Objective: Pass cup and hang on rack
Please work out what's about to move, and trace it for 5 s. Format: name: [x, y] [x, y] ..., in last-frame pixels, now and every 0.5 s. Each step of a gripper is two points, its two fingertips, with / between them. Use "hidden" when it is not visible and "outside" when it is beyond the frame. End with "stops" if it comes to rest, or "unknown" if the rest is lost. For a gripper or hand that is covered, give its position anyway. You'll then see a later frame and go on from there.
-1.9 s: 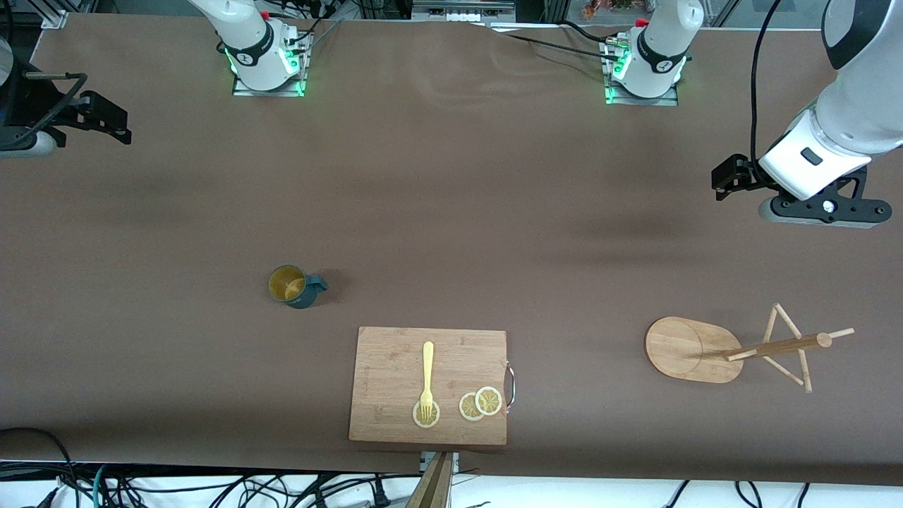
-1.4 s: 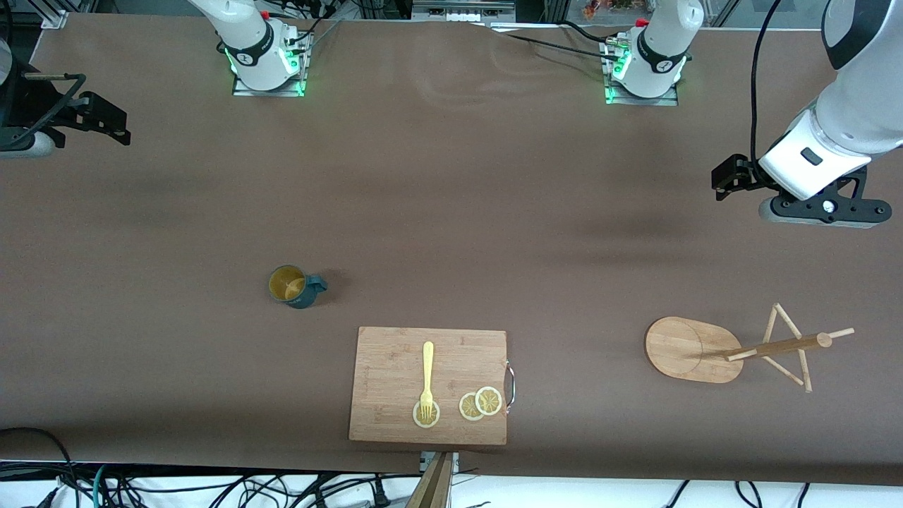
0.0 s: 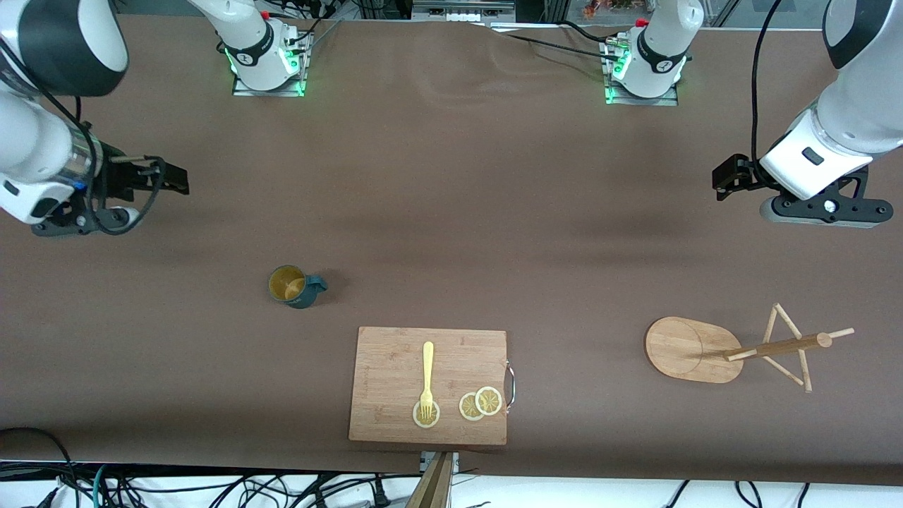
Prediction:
teal mug with yellow interior: [295, 286] [295, 286] [295, 286] [295, 286] [295, 286] [297, 286] [319, 279] [394, 250] [466, 221] [517, 205] [519, 205]
robot's left gripper: [721, 194]/[780, 198] [721, 194]/[781, 198] [722, 194]/[782, 199] [724, 195]/[784, 199] [722, 194]/[781, 199] [721, 194]/[781, 199] [721, 194]/[781, 199] [723, 195]/[782, 199] [733, 199]/[790, 210] [710, 205]/[756, 227] [708, 208]/[740, 241]
robot's right gripper: [133, 195]/[184, 189] [183, 249]/[228, 243] [227, 285]/[267, 278] [242, 290]/[279, 284] [251, 292]/[280, 287] [261, 290]/[278, 286] [289, 285]/[291, 285] [361, 260]/[363, 260] [447, 219]/[449, 219] [499, 202]/[500, 202] [501, 200]/[503, 201]

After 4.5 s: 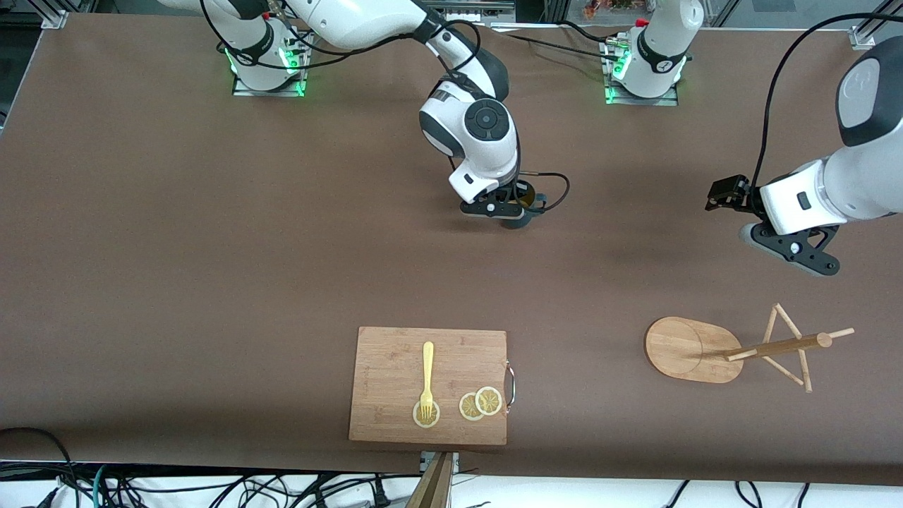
teal mug with yellow interior: [519, 205] [519, 205] [519, 205] [519, 205] [519, 205] [519, 205] [519, 205] [519, 205] [518, 205] [530, 208] [600, 212]
robot's left gripper: [710, 205]/[755, 228] [708, 208]/[740, 242] [697, 203]/[713, 242] [683, 190]/[682, 232] [669, 193]/[662, 234] [626, 191]/[618, 231] [571, 185]/[567, 222] [538, 188]/[537, 222] [532, 200]/[531, 211] [537, 205]/[537, 213] [607, 202]/[606, 211]
robot's right gripper: [499, 202]/[500, 202] [501, 200]/[503, 201] [493, 205]/[509, 206] [454, 199]/[495, 204] [316, 221]/[364, 234] [153, 177]/[204, 183] [103, 150]/[153, 152] [86, 151]/[142, 152] stops

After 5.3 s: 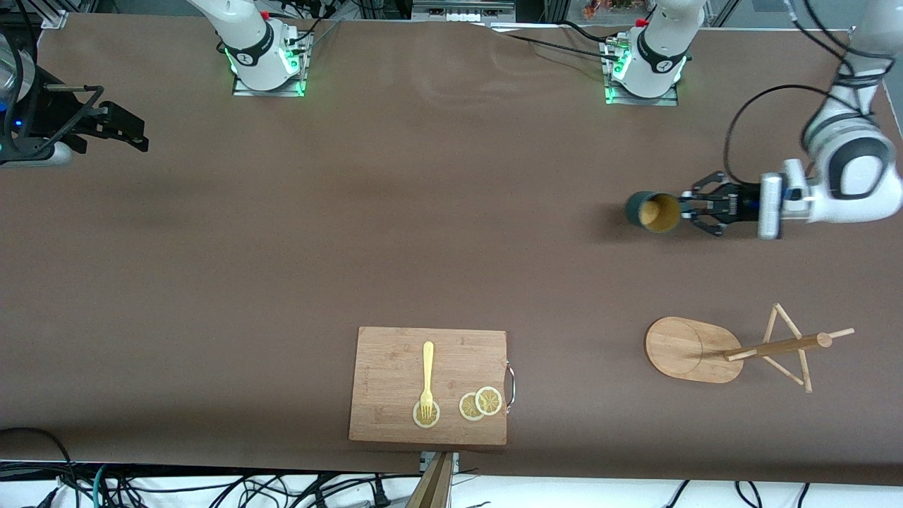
teal mug with yellow interior: [655, 212] [715, 232] [739, 252] [762, 273] [777, 287] [785, 298] [794, 308] [792, 308] [789, 305] [786, 302] [768, 319]
robot's left gripper: [669, 202]/[668, 211] [732, 216]/[731, 224] [757, 237]/[754, 242] [785, 256]/[779, 258] [804, 270]/[795, 271] [813, 288]/[803, 288] [815, 292]/[805, 292] [815, 291]/[806, 291] [804, 284]/[796, 285] [807, 285]/[799, 286] [838, 286]/[816, 288]

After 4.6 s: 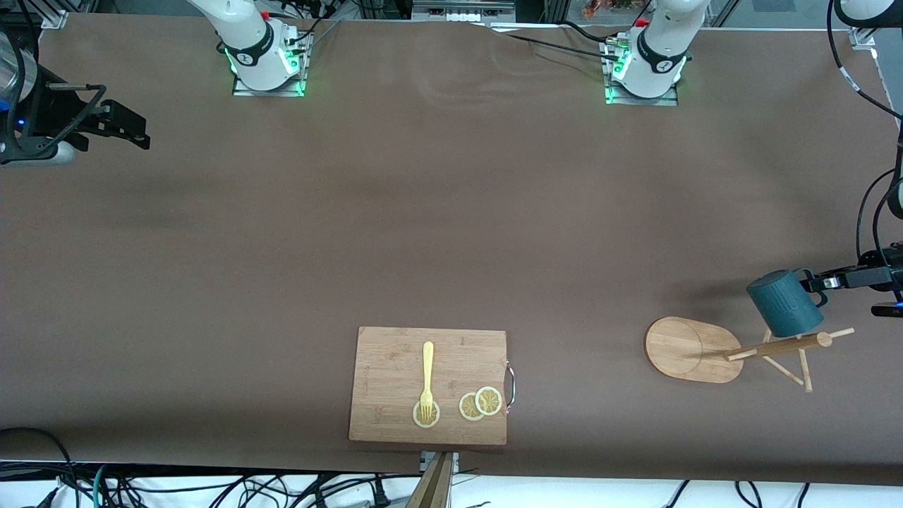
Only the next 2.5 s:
teal mug with yellow interior: [786, 302] [766, 320] stops
robot's left gripper: [807, 285]/[799, 286] [857, 282]/[828, 284] [871, 261]/[852, 268] [823, 239]/[857, 253] [716, 228]/[771, 242] [729, 213]/[786, 222]

